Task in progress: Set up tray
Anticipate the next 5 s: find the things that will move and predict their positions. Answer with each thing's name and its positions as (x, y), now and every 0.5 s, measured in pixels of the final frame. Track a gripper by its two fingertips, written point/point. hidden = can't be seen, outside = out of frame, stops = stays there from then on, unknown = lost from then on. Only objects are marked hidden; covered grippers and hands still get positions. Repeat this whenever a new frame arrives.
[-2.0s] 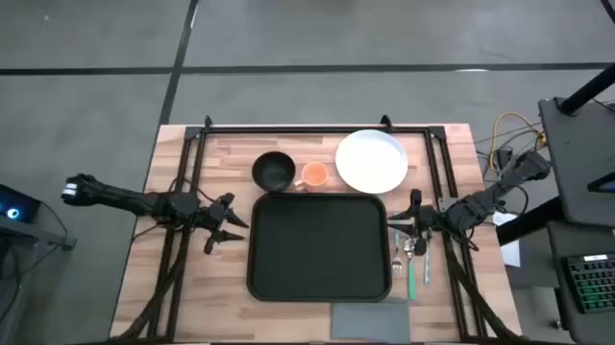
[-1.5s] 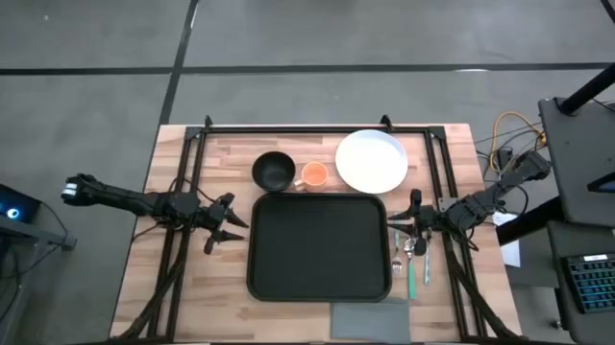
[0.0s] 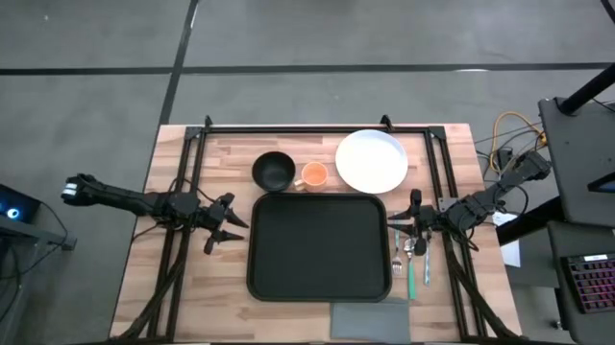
robot's left gripper: (248, 230)/(245, 239) (248, 229)/(245, 239) (248, 230)/(245, 239) (248, 229)/(245, 239) (251, 221)/(249, 230) (263, 164)/(269, 173) (291, 155)/(297, 162) (310, 157)/(315, 165) (306, 157)/(310, 165) (307, 164)/(312, 171) (311, 168)/(313, 171)
robot's right gripper: (387, 224)/(386, 220) (387, 225)/(386, 220) (387, 223)/(387, 219) (388, 212)/(388, 208) (387, 193)/(389, 186) (375, 186)/(379, 179) (375, 187)/(379, 178) stops

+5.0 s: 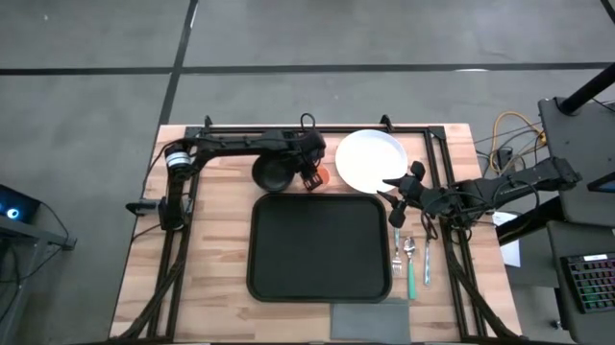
orange mug: (316, 178) (313, 173) (293, 205) (276, 212) stops
robot's left gripper: (311, 168)/(313, 171) (310, 162)/(310, 162) (293, 189)/(293, 189) (267, 200)/(267, 200) (269, 199)/(269, 199) (268, 198)/(268, 199) (267, 192)/(268, 195) (269, 173)/(270, 177) (262, 171)/(263, 175) (262, 176)/(263, 180) (262, 178)/(263, 182)
robot's right gripper: (377, 191)/(381, 182) (377, 191)/(381, 182) (377, 193)/(381, 184) (376, 192)/(380, 183) (375, 191)/(380, 182) (376, 192)/(380, 183) (376, 191)/(381, 183) (402, 167)/(414, 162) (400, 160)/(415, 159) (399, 170)/(414, 170) (398, 172)/(408, 172)

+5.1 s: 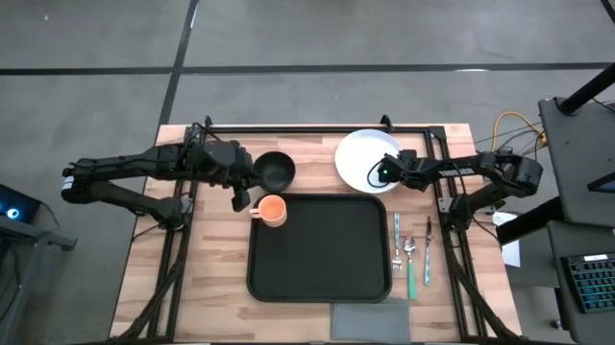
white plate: (371, 162) (364, 164) (358, 172) (351, 181) (337, 232) (327, 249) (317, 257) (316, 251) stops
robot's left gripper: (262, 178)/(263, 182) (262, 179)/(262, 182) (257, 182)/(258, 186) (252, 183)/(253, 187) (247, 177)/(248, 181) (244, 177)/(245, 181) (244, 184)/(244, 188) stops
robot's right gripper: (400, 172)/(406, 172) (399, 167)/(400, 167) (402, 148)/(402, 148) (379, 159)/(379, 159) (350, 200)/(350, 200) (338, 212)/(338, 212) (330, 222)/(330, 222) (329, 217)/(329, 217) (331, 215)/(331, 215) (328, 215)/(329, 212) (318, 201)/(320, 194)

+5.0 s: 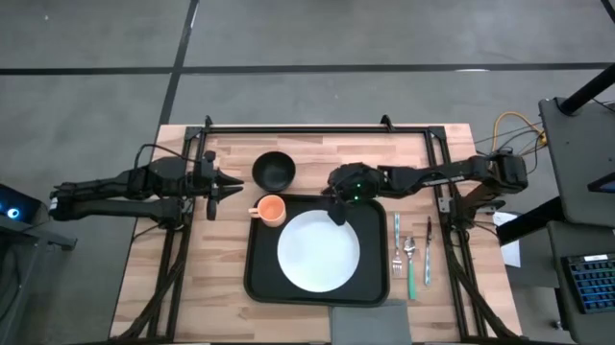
black bowl: (274, 172) (274, 172) (274, 172) (274, 172) (275, 172) (278, 171) (284, 170) (309, 192) (319, 234) (319, 247) (320, 248)
robot's right gripper: (318, 201)/(320, 194) (305, 184)/(312, 175) (282, 164)/(293, 158) (286, 159)/(299, 152) (287, 166)/(299, 159) (290, 167)/(294, 164) (297, 151)/(297, 151) (328, 173)/(328, 173) (318, 218)/(318, 218) (323, 229)/(323, 228) (322, 229)/(322, 229)

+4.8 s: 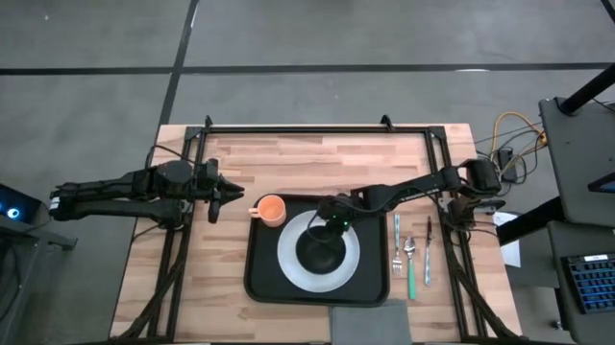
black bowl: (320, 249) (321, 247) (320, 248) (319, 248) (318, 248) (315, 248) (309, 247) stops
robot's left gripper: (244, 190)/(245, 194) (245, 190)/(245, 193) (245, 191)/(245, 195) (245, 192)/(245, 196) (245, 193)/(245, 197) (245, 193)/(245, 197) (245, 193)/(245, 197) (245, 194)/(245, 198) (259, 189)/(259, 192) (284, 208)/(285, 209) (311, 243)/(312, 244)
robot's right gripper: (324, 230)/(324, 230) (323, 228)/(323, 227) (319, 228)/(319, 226) (319, 228)/(320, 221) (360, 254)/(361, 242) (360, 255)/(361, 244) (353, 253)/(354, 242) (364, 281)/(365, 268) (345, 284)/(346, 268) (375, 255)/(379, 241) (379, 290)/(372, 276)

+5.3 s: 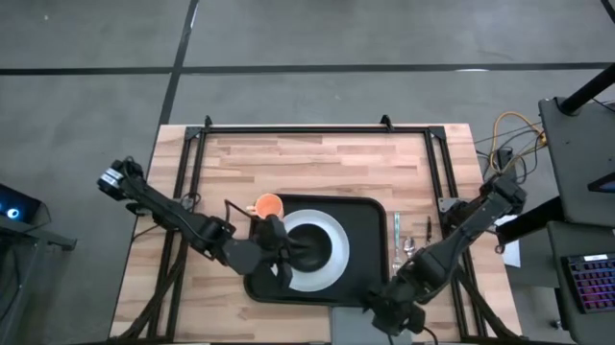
gray napkin: (370, 324) (370, 324) (370, 324) (370, 324) (370, 324) (370, 324) (370, 325) (374, 326) (381, 319) (384, 301) (381, 293)
robot's left gripper: (312, 248)/(312, 249) (309, 247)/(310, 249) (309, 248)/(309, 250) (308, 251)/(309, 253) (308, 251)/(309, 253) (308, 251)/(309, 253) (308, 251)/(309, 253) (307, 251)/(307, 253) (304, 254)/(304, 256) (302, 257)/(303, 259) (301, 260)/(302, 262)
robot's right gripper: (378, 323)/(364, 314) (363, 328)/(349, 323) outside/(341, 343) (341, 337)/(326, 336) (341, 334)/(327, 333) (344, 334)/(330, 333) (340, 332)/(338, 332) (347, 315)/(347, 315) (374, 316)/(374, 316) (381, 293)/(381, 293) (367, 276)/(367, 276)

